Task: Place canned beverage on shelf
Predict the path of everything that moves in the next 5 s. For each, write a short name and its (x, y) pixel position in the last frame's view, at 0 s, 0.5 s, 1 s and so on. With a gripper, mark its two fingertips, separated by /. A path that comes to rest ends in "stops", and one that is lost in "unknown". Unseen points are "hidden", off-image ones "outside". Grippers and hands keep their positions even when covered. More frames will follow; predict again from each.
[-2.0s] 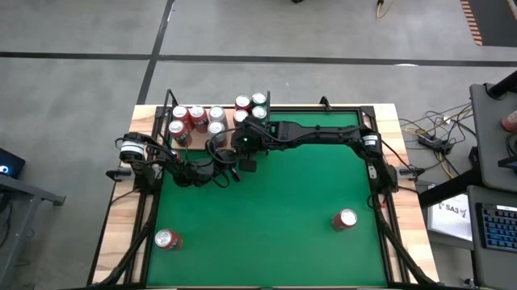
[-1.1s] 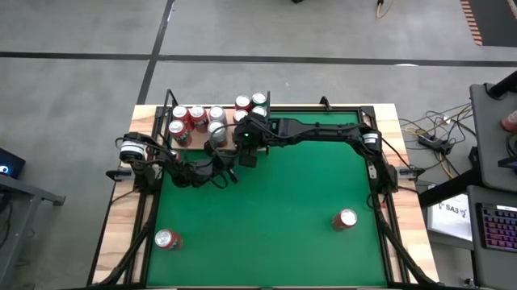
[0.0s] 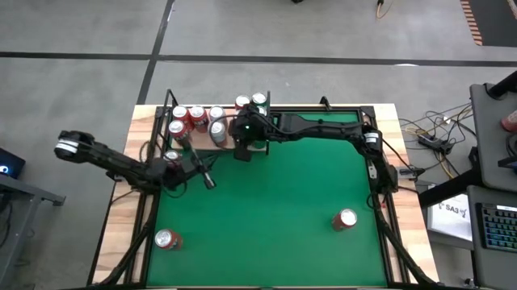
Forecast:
robot's left gripper: (223, 150)/(223, 150) (211, 143)/(211, 143) (211, 143)/(211, 143) (211, 144)/(211, 144) (212, 144)/(212, 144) (216, 151)/(216, 151) (225, 159)/(225, 159) (227, 165)/(227, 165) stops
robot's right gripper: (232, 133)/(232, 133) (235, 135)/(235, 134) (236, 135)/(236, 135) (236, 135)/(236, 135) (236, 133)/(236, 133) (237, 146)/(238, 145) (262, 180)/(262, 180) (288, 200)/(288, 199) (314, 209)/(314, 208) (339, 217)/(339, 216) (351, 215)/(351, 215)

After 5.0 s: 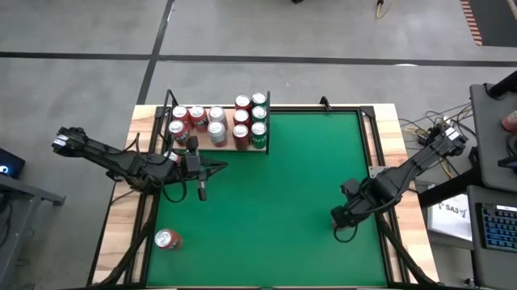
red cola can: (344, 220) hidden hidden hidden (280, 198) (268, 186) (258, 175) (255, 173) (253, 171) (251, 169) (248, 167)
robot's left gripper: (227, 163)/(227, 163) (227, 163)/(227, 163) (227, 163)/(227, 163) (227, 163)/(227, 163) (227, 163)/(227, 163) (233, 169)/(233, 173) (241, 170)/(244, 186) (246, 167)/(251, 184) (247, 167)/(252, 185) (244, 160)/(252, 182) (243, 157)/(252, 178)
robot's right gripper: (351, 215)/(351, 215) (348, 223)/(357, 219) (339, 225)/(358, 217) (337, 224)/(352, 218) (305, 213)/(317, 206) (270, 188)/(278, 177) (260, 181)/(269, 170) (257, 176)/(266, 166) (256, 177)/(265, 167) (253, 176)/(262, 166) (250, 173)/(259, 164)

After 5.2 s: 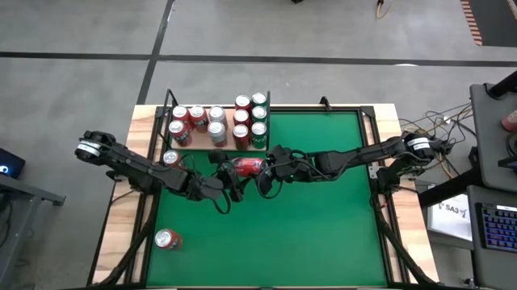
red cola can: (247, 167) (248, 167) (248, 167) (237, 168) (217, 162) (218, 164) (219, 166) (224, 164) (232, 158) (236, 156) (238, 156)
robot's left gripper: (243, 155)/(252, 175) (244, 157)/(251, 172) (241, 159)/(248, 174) (233, 159)/(240, 176) (217, 154)/(220, 172) (219, 156)/(221, 174) (221, 158)/(223, 176) (221, 157)/(224, 178) (217, 154)/(220, 177) (221, 155)/(228, 178) (229, 152)/(245, 171)
robot's right gripper: (250, 172)/(259, 163) (249, 172)/(259, 161) (250, 169)/(260, 155) (253, 166)/(263, 148) (246, 175)/(251, 154) (224, 183)/(228, 160) (218, 182)/(222, 161) (219, 179)/(222, 163) (229, 174)/(233, 157) (239, 163)/(247, 149) (240, 164)/(247, 149)

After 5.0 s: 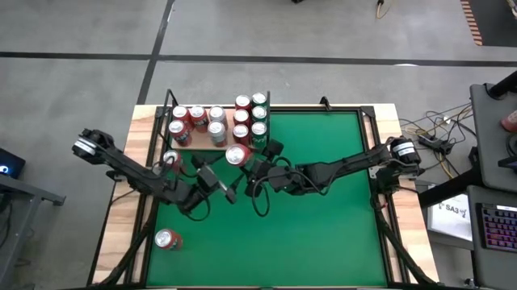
red cola can: (238, 156) (238, 161) (234, 159) (217, 153) (205, 153) (201, 153) (198, 149) (195, 146) (196, 144) stops
robot's left gripper: (229, 152)/(245, 171) (230, 151)/(245, 168) (230, 152)/(242, 165) (211, 147)/(224, 158) (199, 146)/(210, 157) (195, 148)/(206, 157) (192, 144)/(204, 152) (190, 140)/(203, 147) (191, 139)/(204, 144) (190, 137)/(204, 142) (191, 136)/(205, 140)

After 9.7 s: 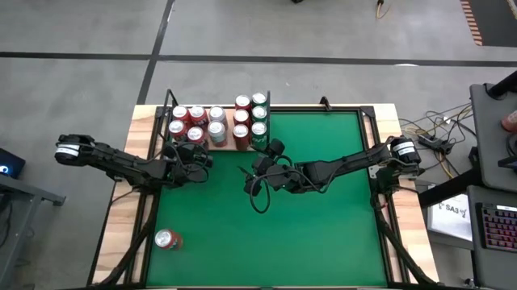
robot's left gripper: (190, 135)/(207, 141) (192, 134)/(209, 140) (192, 133)/(209, 139) (191, 132)/(208, 138) (190, 130)/(207, 136) (196, 128)/(213, 137) (202, 149)/(210, 161) (205, 161)/(205, 161) (209, 161)/(209, 161) (206, 156)/(206, 156) (203, 148)/(203, 148)
robot's right gripper: (239, 165)/(250, 147) (239, 165)/(250, 147) (239, 165)/(250, 147) (239, 165)/(250, 147) (239, 165)/(250, 147) (239, 165)/(250, 147) (246, 165)/(256, 146) (262, 160)/(269, 146) (280, 161)/(280, 161) stops

